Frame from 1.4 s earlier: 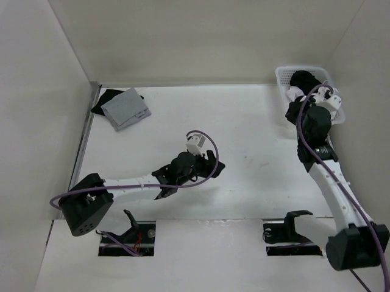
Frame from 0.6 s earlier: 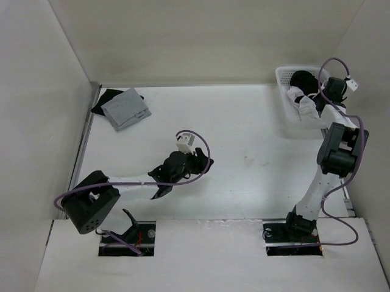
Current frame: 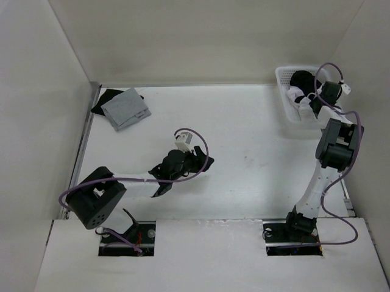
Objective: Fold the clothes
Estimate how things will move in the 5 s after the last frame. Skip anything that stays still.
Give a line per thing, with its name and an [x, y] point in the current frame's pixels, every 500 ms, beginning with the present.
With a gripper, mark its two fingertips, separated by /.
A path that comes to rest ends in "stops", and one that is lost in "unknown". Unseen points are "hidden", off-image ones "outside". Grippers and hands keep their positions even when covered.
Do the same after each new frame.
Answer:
white tank top: [310, 109] [268, 134] [227, 159] [206, 172] [206, 172] [202, 166] [193, 155] [190, 153] [188, 154] [193, 147] [205, 135]
robot's left gripper: [204, 158]/[213, 159] [204, 158]/[213, 158] [171, 140]/[179, 138] [162, 158]/[169, 156] [178, 177]/[188, 175] [187, 171]/[191, 170] [172, 131]/[173, 130] [176, 126]/[177, 126] [171, 128]/[173, 127] [165, 134]/[166, 133] [164, 133]/[166, 132]
robot's right gripper: [317, 105]/[317, 105] [316, 77]/[316, 77] [258, 99]/[258, 99] [220, 137]/[225, 139] [213, 163]/[218, 163] [215, 161]/[216, 161] [224, 135]/[224, 135] [241, 189]/[241, 189] [213, 174]/[219, 175] [203, 149]/[211, 153] [206, 136]/[206, 136]

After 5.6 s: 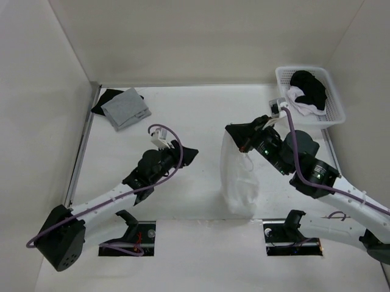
white tank top: [238, 175] [220, 167] [217, 171] [217, 172] [217, 172] [215, 163] [209, 152] [202, 175] [194, 159] [189, 157] [188, 157]
robot's left gripper: [190, 150]/[196, 149] [157, 137]/[163, 135] [174, 156]/[183, 153] [192, 147]/[198, 146] [188, 153]/[196, 152] [191, 141]/[192, 141] [167, 133]/[168, 133] [166, 153]/[168, 153] [151, 154]/[157, 150] [160, 176]/[162, 176] [162, 180]/[168, 178]
robot's right gripper: [227, 124]/[227, 124] [229, 135]/[229, 135] [250, 149]/[250, 149] [246, 148]/[246, 148] [245, 149]/[245, 149] [243, 148]/[243, 148] [262, 139]/[262, 139] [231, 118]/[231, 118] [224, 121]/[225, 121] [228, 162]/[228, 162] [228, 162]/[228, 162]

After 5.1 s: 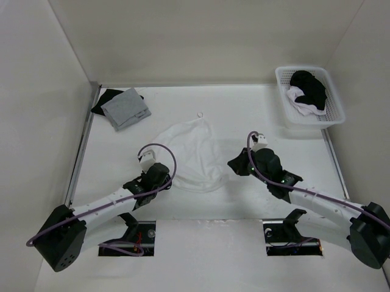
white tank top: [188, 157] [187, 156] [187, 156] [193, 162] [203, 169] [194, 165] [191, 168] [192, 164] [190, 160] stops
robot's left gripper: [163, 180]/[168, 178] [168, 167]/[169, 166] [160, 167]/[162, 166] [149, 158]/[151, 157] [144, 157]/[145, 156] [145, 156]/[146, 155] [145, 155]/[145, 154] [145, 159]/[146, 158] stops
robot's right gripper: [228, 162]/[228, 162] [226, 165]/[232, 165] [218, 162]/[221, 163] [219, 156]/[219, 156] [222, 161]/[222, 161] [200, 185]/[200, 185] [219, 172]/[219, 172] [224, 133]/[227, 134] [217, 155]/[219, 155] [215, 162]/[219, 162] [218, 163]/[218, 163]

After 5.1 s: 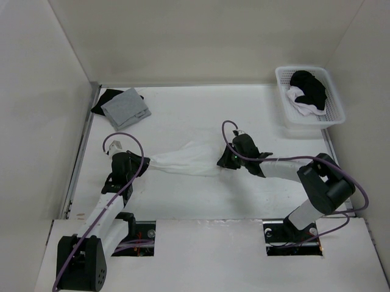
white tank top: [190, 160] [189, 158] [191, 148] [185, 142] [185, 96] [188, 113] [195, 170] [197, 170] [202, 151] stops
robot's left gripper: [147, 159]/[148, 158] [145, 149]/[145, 148] [129, 129]/[130, 128] [140, 114]/[140, 113] [131, 55]/[131, 53] [150, 153]/[151, 152] [151, 167]/[151, 166] [154, 151]/[155, 149] [164, 120]/[166, 117] [153, 147]/[157, 143] [157, 157]/[161, 154]
robot's right gripper: [218, 163]/[219, 163] [222, 146]/[222, 146] [258, 136]/[258, 136] [231, 112]/[231, 112] [235, 50]/[235, 50] [236, 146]/[236, 146] [232, 187]/[232, 187] [239, 157]/[239, 157] [244, 132]/[245, 133] [238, 153]/[238, 153] [233, 174]/[238, 176]

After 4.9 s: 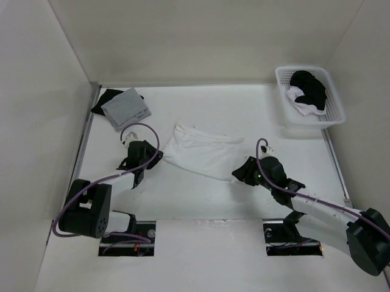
white tank top: [202, 152] [202, 152] [202, 152] [202, 152] [202, 152] [201, 156] [198, 165] [196, 170] [197, 168] stops
robot's left gripper: [157, 156]/[161, 152] [156, 156]/[157, 154] [153, 160]/[158, 155] [157, 159]/[160, 156] [159, 157]/[160, 156] [152, 144]/[153, 144] [142, 145]/[142, 144] [155, 139]/[156, 138] [153, 143]/[153, 142] [155, 167]/[155, 166] [153, 171]/[155, 168]
robot's right gripper: [232, 172]/[237, 174] [231, 178]/[236, 181] [228, 179]/[234, 181] [229, 177]/[231, 178] [230, 176]/[230, 176] [232, 168]/[232, 168] [242, 160]/[242, 160] [238, 142]/[238, 142] [238, 153]/[238, 153] [238, 170]/[238, 170] [236, 174]/[241, 177]

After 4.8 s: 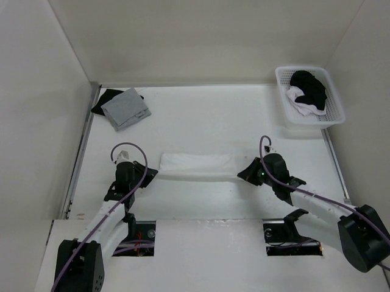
white tank top: [198, 166] [199, 168] [200, 167] [208, 164] [204, 164] [200, 165] stops
robot's left gripper: [155, 171]/[156, 170] [155, 166]/[158, 163] [166, 160]/[169, 158] [167, 158]/[170, 156] [169, 156]/[171, 154] [166, 153]/[168, 151] [184, 163]/[186, 162] [184, 168]/[186, 167] [180, 166]/[182, 164] [160, 158]/[168, 153] [145, 163]/[155, 156]
robot's right gripper: [238, 174]/[238, 174] [235, 171]/[242, 174] [232, 165]/[232, 165] [238, 152]/[238, 152] [195, 154]/[197, 154] [191, 163]/[191, 163] [188, 156]/[188, 156] [185, 153]/[185, 153] [181, 147]/[182, 147] [210, 128]/[214, 130] [242, 138]/[243, 139]

